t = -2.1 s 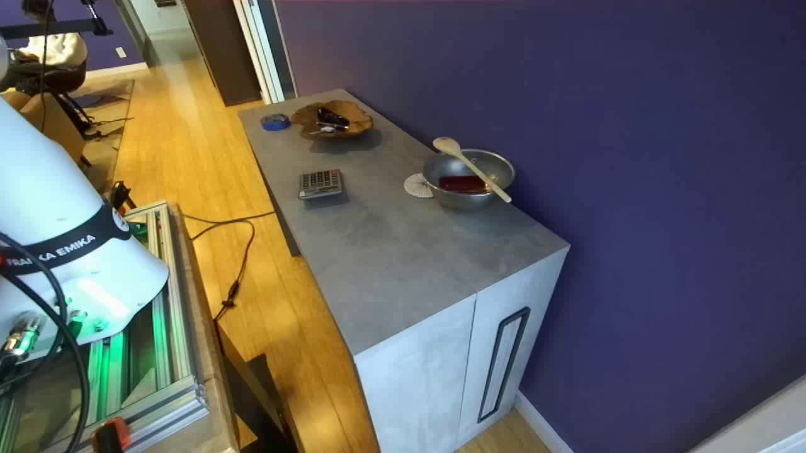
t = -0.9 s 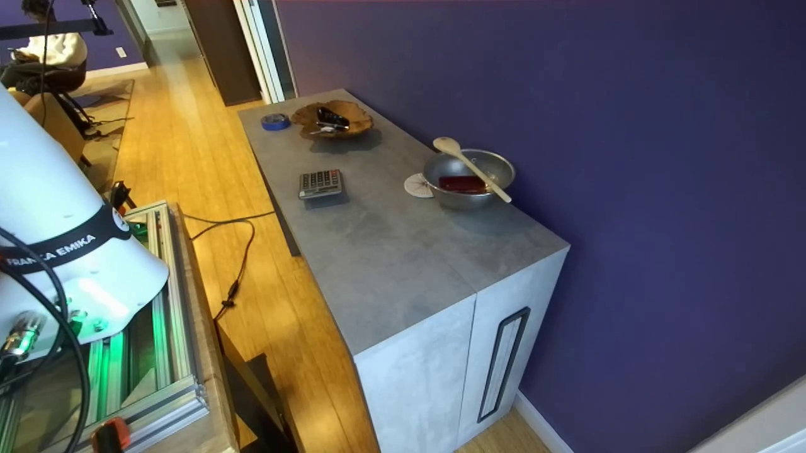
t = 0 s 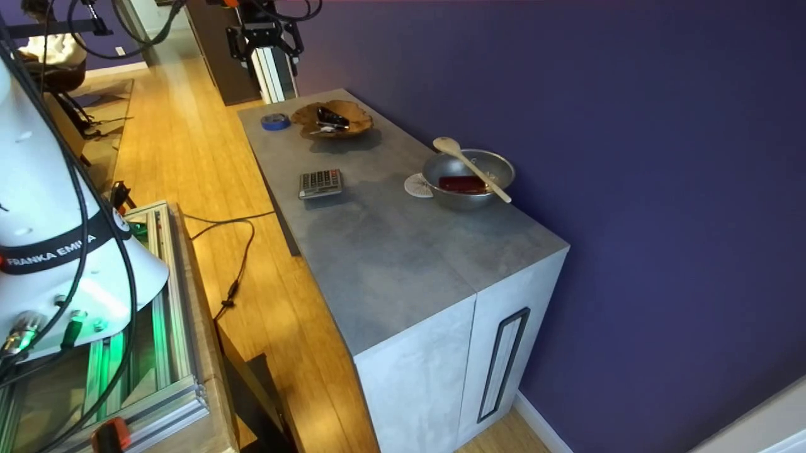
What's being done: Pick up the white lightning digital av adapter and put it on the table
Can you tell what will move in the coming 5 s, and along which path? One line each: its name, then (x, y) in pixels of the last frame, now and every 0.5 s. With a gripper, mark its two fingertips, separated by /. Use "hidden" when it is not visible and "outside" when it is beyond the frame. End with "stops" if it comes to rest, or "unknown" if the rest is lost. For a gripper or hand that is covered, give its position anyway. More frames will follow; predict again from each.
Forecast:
gripper: (295, 75)/(257, 79) (310, 85)/(275, 92) (311, 85)/(277, 92) (336, 95)/(308, 103) (338, 100)/(309, 107) (336, 115)/(308, 116) (340, 115)/(312, 115) (333, 115)/(307, 114) (333, 117)/(309, 115) (333, 126)/(316, 124) (330, 130)/(325, 129)

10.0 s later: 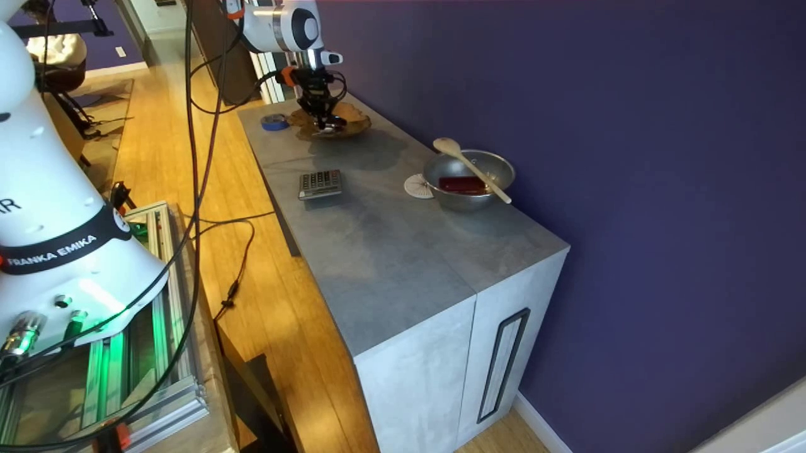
white lightning AV adapter: (326, 130) (326, 130) (326, 130) (326, 129) (325, 129) (323, 126) (322, 116) (318, 119) (317, 138) (318, 136) (314, 149)
gripper: (324, 129)/(323, 128) (320, 120)/(312, 121) (337, 127)/(314, 128) (332, 129)/(307, 131) (322, 135)/(312, 135) (319, 135)/(318, 135) (323, 114)/(321, 114) (313, 119)/(312, 119) (310, 152)/(309, 151) (311, 140)/(310, 140) (305, 152)/(304, 152)

